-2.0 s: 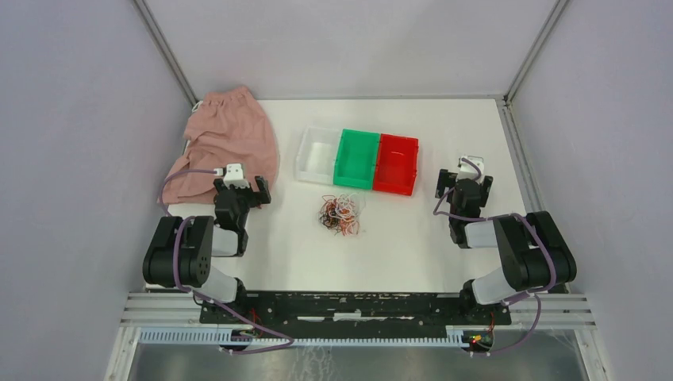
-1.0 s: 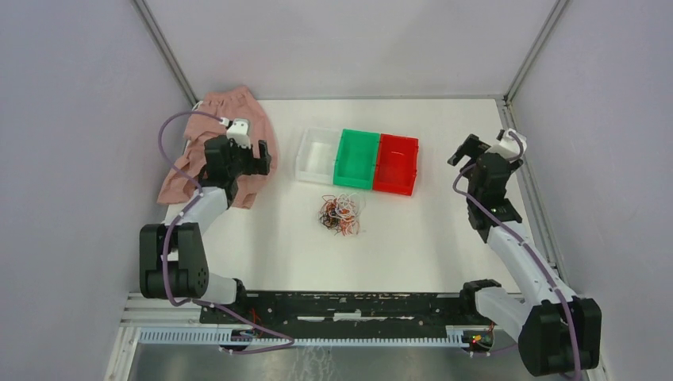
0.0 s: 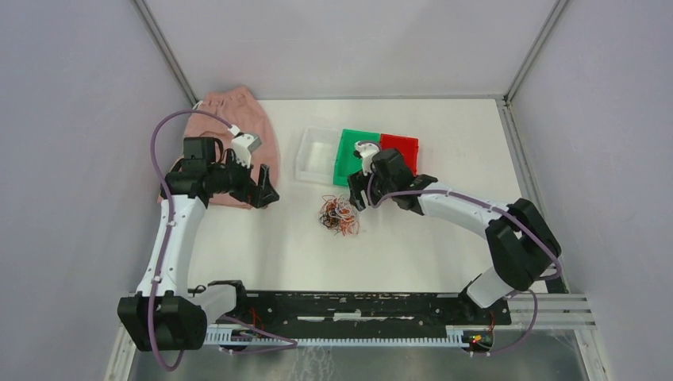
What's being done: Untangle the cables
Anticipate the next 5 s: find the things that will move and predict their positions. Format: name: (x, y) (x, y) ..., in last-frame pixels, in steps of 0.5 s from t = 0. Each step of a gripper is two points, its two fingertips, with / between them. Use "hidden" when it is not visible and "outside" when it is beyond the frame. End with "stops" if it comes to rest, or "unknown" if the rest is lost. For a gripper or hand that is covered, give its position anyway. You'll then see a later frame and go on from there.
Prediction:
tangled cable bundle: (340, 215) (340, 215) (340, 215) (322, 212) (306, 214) (294, 225) (297, 227) (292, 230) (302, 213) (301, 228) (299, 232)
white cable: (342, 214) (342, 214) (342, 214) (324, 210) (308, 212) (296, 220) (298, 222) (291, 225) (301, 207) (301, 216) (297, 213)
white cable: (341, 216) (341, 216) (341, 216) (323, 214) (306, 217) (294, 227) (297, 229) (291, 232) (301, 216) (300, 230) (296, 234)
robot's left gripper: (256, 186)/(278, 197) (260, 183)/(280, 195) (260, 181)/(281, 193) (266, 173)/(284, 188) (273, 174)/(290, 196) (290, 196)/(299, 219) (294, 198)/(298, 211) (297, 202)/(297, 202) (298, 196)/(298, 196) (299, 189)/(299, 189) (300, 184)/(300, 184)
robot's right gripper: (351, 201)/(369, 190) (355, 200)/(365, 192) (353, 199)/(354, 198) (339, 188)/(339, 188) (305, 195)/(305, 195) (295, 201)/(295, 201) (289, 204)/(289, 204) (287, 207)/(287, 206) (315, 206)/(323, 191) (292, 204)/(299, 188) (280, 200)/(284, 192)

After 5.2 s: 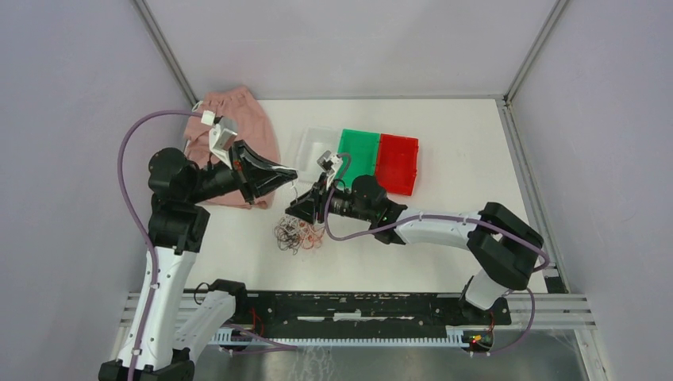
tangled cable bundle: (299, 234) (311, 225) (316, 222) stops
white cable: (296, 211) (296, 172) (287, 137) (272, 108) (262, 95) (261, 95) (275, 114) (284, 127) (280, 128) (274, 131) (290, 135)
white cable: (293, 235) (308, 229) (314, 226) stops
robot's left gripper: (297, 173)/(297, 173) (288, 141)/(288, 141) (266, 91)/(266, 91) (248, 55)/(248, 55) (229, 39)/(229, 39) (216, 27)/(216, 27) (249, 71)/(249, 71) (259, 86)/(259, 86) (259, 90)/(259, 90) (259, 91)/(259, 91) (278, 131)/(278, 131)
robot's right gripper: (286, 209)/(291, 203) (300, 218)/(309, 210) (303, 218)/(319, 206) (299, 197)/(315, 178) (291, 216)/(300, 197) (288, 214)/(298, 194) (287, 202)/(297, 180) (283, 191)/(293, 170) (291, 194)/(300, 169) (284, 168)/(287, 164) (310, 144)/(310, 144)

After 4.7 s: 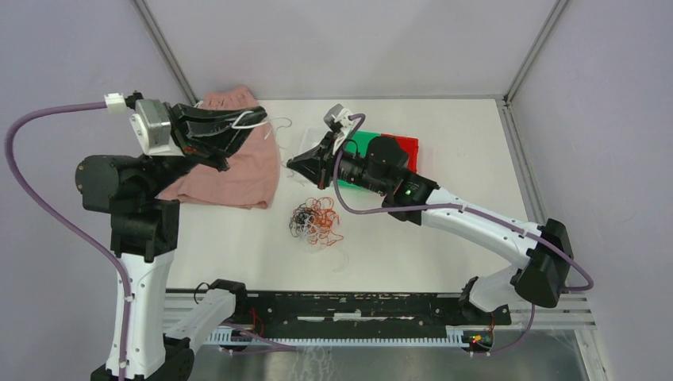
white cable: (276, 134) (304, 137) (406, 116) (402, 155) (405, 154) (400, 154) (398, 162) stops
robot's left gripper: (265, 107)/(265, 107) (282, 123)/(292, 140) (308, 154)/(324, 178) (289, 154)/(310, 178) (282, 155)/(304, 178) stops
robot's right gripper: (289, 160)/(289, 160) (333, 132)/(333, 132) (411, 105)/(411, 105) (426, 112)/(426, 112) (419, 115)/(419, 115) (414, 122)/(414, 122) (409, 139)/(409, 139) (391, 146)/(410, 145) (390, 123)/(410, 122) (392, 139)/(398, 139) (389, 145)/(399, 144)

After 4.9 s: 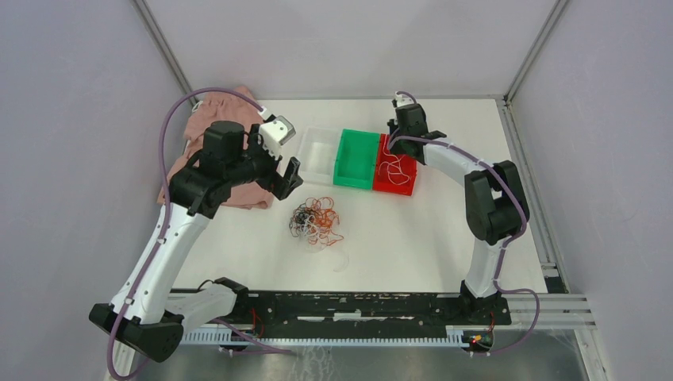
robot's right gripper: (392, 146)/(396, 146) (390, 119)/(408, 118) (389, 136)/(399, 135) (392, 138)/(396, 137) (385, 144)/(395, 144) (385, 149)/(394, 149) (394, 156)/(395, 156) (392, 165)/(392, 165) (386, 142)/(401, 141) (395, 135)/(410, 134) (405, 144)/(416, 142)

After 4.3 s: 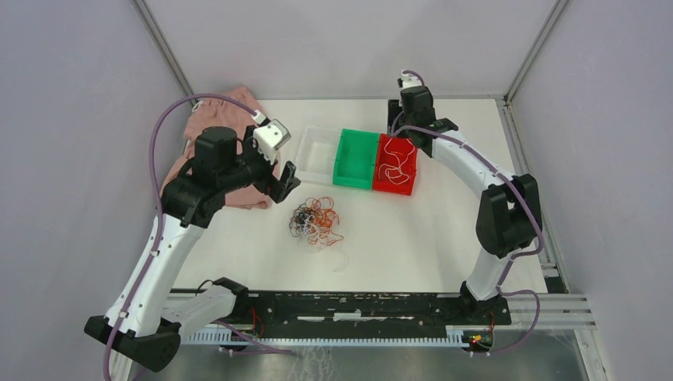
robot's left gripper: (276, 158)/(300, 181) (275, 157)/(299, 181) (275, 157)/(299, 181) (275, 157)/(299, 181) (275, 157)/(299, 181) (275, 157)/(299, 181) (275, 159)/(299, 182) (269, 167)/(292, 188) (265, 188)/(285, 207) (268, 190)/(286, 211) (270, 190)/(287, 212)
robot's right gripper: (391, 127)/(405, 126) (404, 142)/(417, 140) (408, 142)/(413, 141) (414, 139)/(414, 139) (397, 149)/(397, 149) (405, 164)/(405, 164) (399, 141)/(412, 139) (344, 180)/(356, 173) (328, 228)/(338, 219) (337, 234)/(345, 230) (334, 224)/(334, 224)

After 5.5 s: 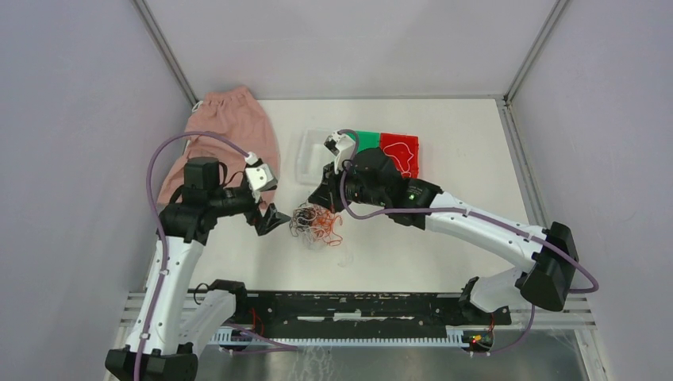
white cable: (313, 225) (312, 224) (310, 223) (308, 221) (302, 209) (297, 199) (290, 178) (269, 130) (221, 90) (158, 65) (191, 80)
robot's left gripper: (277, 188)/(290, 217) (285, 201)/(298, 227) (293, 202)/(303, 224) (304, 216)/(304, 216) (299, 186)/(299, 186) (298, 177)/(298, 177) (294, 162)/(294, 162) (272, 94)/(272, 94) (213, 13)/(213, 13) outside outside
robot's right gripper: (310, 198)/(310, 198) (302, 193)/(302, 193) (302, 186)/(302, 186) (302, 186)/(302, 186) (330, 192)/(339, 180) (302, 195)/(309, 179) (285, 192)/(289, 186) (290, 207)/(299, 198) (302, 217)/(314, 207) (308, 219)/(322, 208) (301, 209)/(320, 188)

